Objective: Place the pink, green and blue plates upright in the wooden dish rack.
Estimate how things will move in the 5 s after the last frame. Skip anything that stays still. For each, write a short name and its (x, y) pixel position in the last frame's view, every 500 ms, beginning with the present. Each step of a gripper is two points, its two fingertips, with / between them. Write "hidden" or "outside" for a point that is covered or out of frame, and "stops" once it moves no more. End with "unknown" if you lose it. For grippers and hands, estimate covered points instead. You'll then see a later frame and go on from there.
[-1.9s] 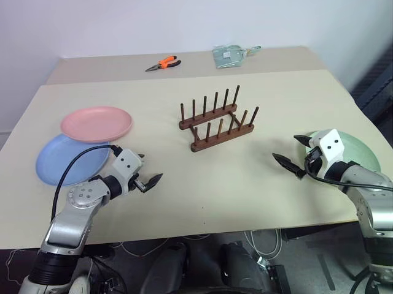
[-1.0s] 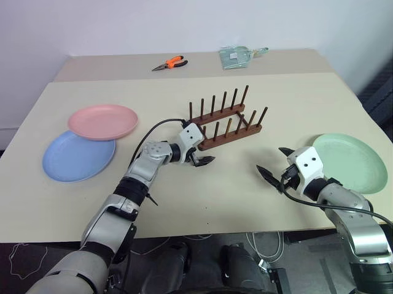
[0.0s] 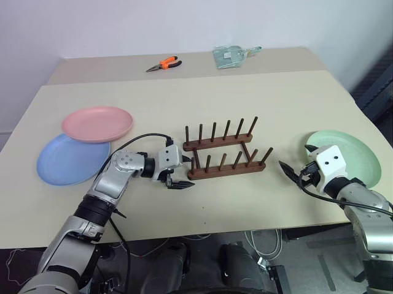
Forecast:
wooden dish rack: (223, 153) (223, 153) (222, 145) (219, 136) (220, 130) (222, 130) (222, 130) (222, 130) (222, 130) (222, 130) (230, 124)
pink plate: (97, 124) (97, 124) (97, 124) (97, 124) (97, 124) (97, 124) (101, 123) (159, 70) (204, 62) (204, 67) (256, 49)
left gripper: (192, 160)/(195, 184) (188, 186)/(190, 193) (179, 175)/(185, 181) (169, 155)/(181, 163) (112, 100)/(137, 99) (75, 124)/(77, 130) (82, 137)/(85, 134) (131, 75)/(134, 72) (171, 60)/(177, 58) (152, 53)/(176, 47) (143, 97)/(167, 104)
right gripper: (279, 160)/(305, 145) (264, 177)/(270, 173) (251, 176)/(259, 168) (239, 170)/(254, 155) (225, 172)/(241, 151) (222, 170)/(236, 149) (223, 167)/(241, 145) (206, 130)/(221, 98) (218, 97)/(216, 93) (222, 100)/(221, 96) (248, 92)/(251, 90)

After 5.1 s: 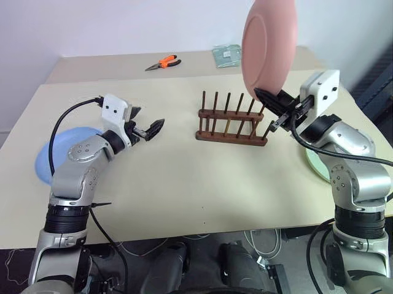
pink plate: (269, 44) (277, 60) (276, 78) (272, 91) (269, 102) stops
green plate: (343, 159) (343, 159) (343, 159) (343, 159) (343, 159) (371, 81) (365, 12) (260, 63) (238, 93) (236, 98) (241, 99)
left gripper: (141, 108)/(165, 119) (157, 129)/(176, 145) (169, 138)/(186, 156) (176, 143)/(192, 163) (185, 148)/(200, 169) (185, 147)/(200, 168) (184, 143)/(199, 164) (180, 141)/(196, 160) (178, 141)/(194, 160) (109, 122)/(135, 125) (32, 162)/(44, 157)
right gripper: (254, 89)/(259, 88) (260, 97)/(265, 96) (274, 118)/(284, 112) (290, 138)/(307, 128) (302, 165)/(324, 152) (338, 96)/(354, 91) (342, 15)/(358, 15) (252, 54)/(260, 55) (233, 65)/(251, 66) (210, 105)/(228, 70) (189, 138)/(201, 104)

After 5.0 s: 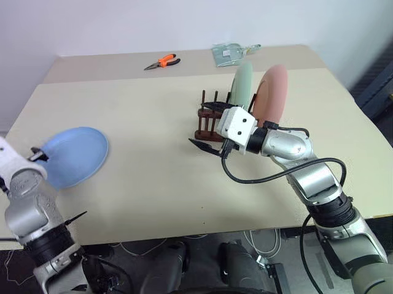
green plate: (241, 99) (241, 99) (236, 99) (234, 99) (237, 99) (238, 99) (236, 100) (242, 101) (247, 102) (251, 102) (245, 101)
blue plate: (72, 157) (76, 154) (152, 93) (173, 88) (186, 48) (199, 56) (203, 90) (204, 92) (206, 95) (207, 97) (208, 97)
left gripper: (32, 162)/(44, 157) (48, 175)/(52, 173) (116, 90)/(119, 87) (138, 80)/(141, 77) (90, 97)/(111, 95) (115, 128)/(139, 133) (146, 134)/(166, 146) (157, 138)/(175, 151) (166, 141)/(183, 155) (179, 143)/(194, 159) (180, 147)/(196, 162)
right gripper: (189, 138)/(201, 104) (186, 142)/(198, 108) (176, 138)/(183, 102) (177, 130)/(174, 125) (179, 80)/(189, 78) (190, 59)/(201, 61) (195, 82)/(203, 83) (215, 96)/(224, 96) (239, 117)/(244, 115) (259, 134)/(261, 131) (250, 122)/(253, 118)

